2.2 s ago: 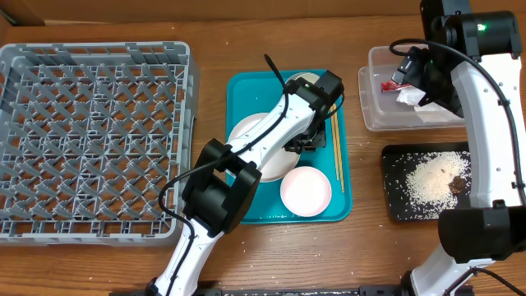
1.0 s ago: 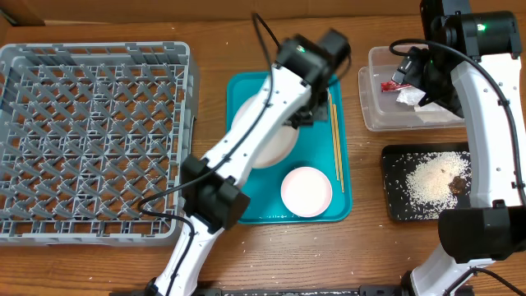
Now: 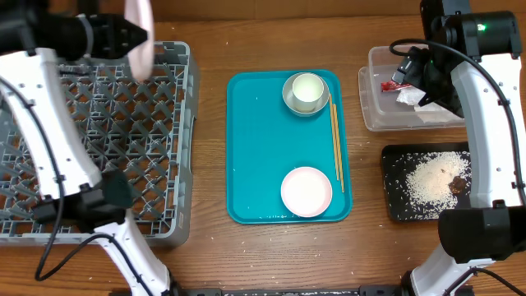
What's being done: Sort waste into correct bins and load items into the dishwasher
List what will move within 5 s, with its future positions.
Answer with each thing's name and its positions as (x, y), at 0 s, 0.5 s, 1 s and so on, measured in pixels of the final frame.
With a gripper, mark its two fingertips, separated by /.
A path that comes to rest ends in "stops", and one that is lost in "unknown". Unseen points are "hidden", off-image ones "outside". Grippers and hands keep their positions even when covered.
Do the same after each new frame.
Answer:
large pink plate: (140, 37) (138, 48) (136, 59) (126, 70) (111, 80) stops
robot's left gripper: (146, 36)/(146, 36) (129, 44)/(129, 44) (137, 54)/(137, 54) (110, 67)/(128, 52) (71, 44)/(102, 27) (166, 39)/(203, 38) (285, 112)/(326, 134) (287, 135)/(325, 151) (312, 95)/(331, 105) (306, 83)/(321, 94) (310, 91)/(322, 101)

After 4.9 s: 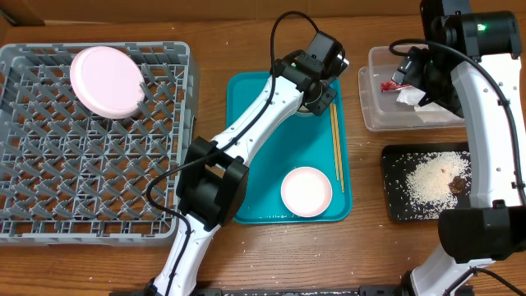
white cup: (307, 91) (307, 91) (307, 91) hidden (100, 88) (88, 106) (99, 125) (110, 138) (98, 148) (95, 160) (95, 162)
robot's left gripper: (309, 90)/(322, 100) (311, 94)/(321, 102) (315, 99)/(315, 99) (320, 69)/(320, 69) (155, 48)/(155, 48) (70, 96)/(70, 96) (92, 118)/(92, 118) (93, 132)/(93, 132) (78, 156)/(77, 152) (78, 173)/(76, 164) (43, 153)/(43, 152)

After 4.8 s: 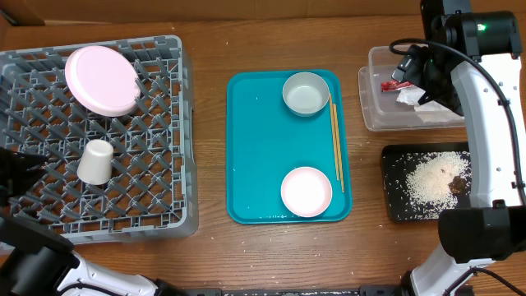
robot's left gripper: (46, 170)/(47, 159) (92, 127)/(92, 127) (93, 147)/(93, 147) (69, 174)/(69, 174) (66, 140)/(66, 140) (91, 150)/(91, 149) (71, 169)/(71, 169) (79, 148)/(80, 147) (86, 148)/(87, 148) (90, 155)/(90, 155) (51, 170)/(51, 170)

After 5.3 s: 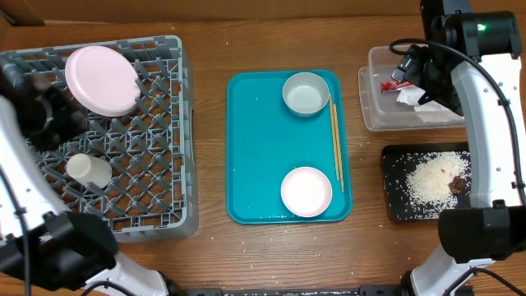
robot's left gripper: (89, 128)/(89, 128) (207, 111)/(207, 111) (211, 156)/(211, 156) (204, 177)/(204, 177) (189, 187)/(189, 187) (173, 190)/(173, 190) (189, 165)/(189, 165) (209, 80)/(209, 80) (206, 80)/(206, 80) (193, 80)/(193, 80) (187, 80)/(187, 80)

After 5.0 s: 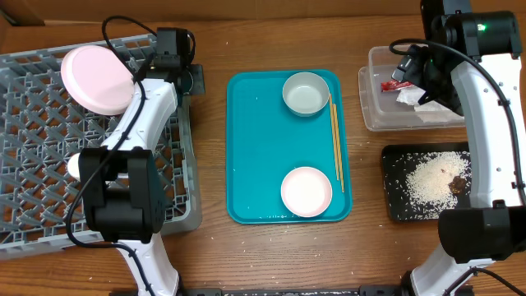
grey bowl: (306, 94) (306, 94) (306, 94) (306, 94) hidden (237, 95) (95, 119) (77, 115) (59, 112) (53, 111) (41, 120)
robot's left gripper: (187, 81)/(187, 81) (245, 72)/(265, 76) (304, 88)/(323, 101) (305, 106)/(317, 117) (310, 114)/(310, 114) (266, 73)/(266, 73) (81, 96)/(81, 95) (50, 94)/(50, 93) (41, 98)/(41, 98) (41, 101)/(41, 101) (28, 117)/(27, 115)

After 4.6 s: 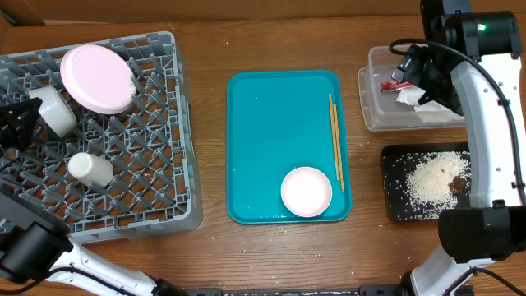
grey bowl: (53, 111) (38, 122) (43, 137) (44, 138) (44, 138) (43, 140) (42, 142) stops
robot's left gripper: (40, 102)/(40, 102) (25, 124)/(23, 120) (40, 157)/(36, 148) (28, 154)/(28, 154) (47, 116)/(47, 116) (44, 133)/(44, 133) (43, 160)/(43, 160) (61, 101)/(61, 101) (237, 124)/(253, 121) (323, 192)/(333, 197) (323, 198)/(334, 203)

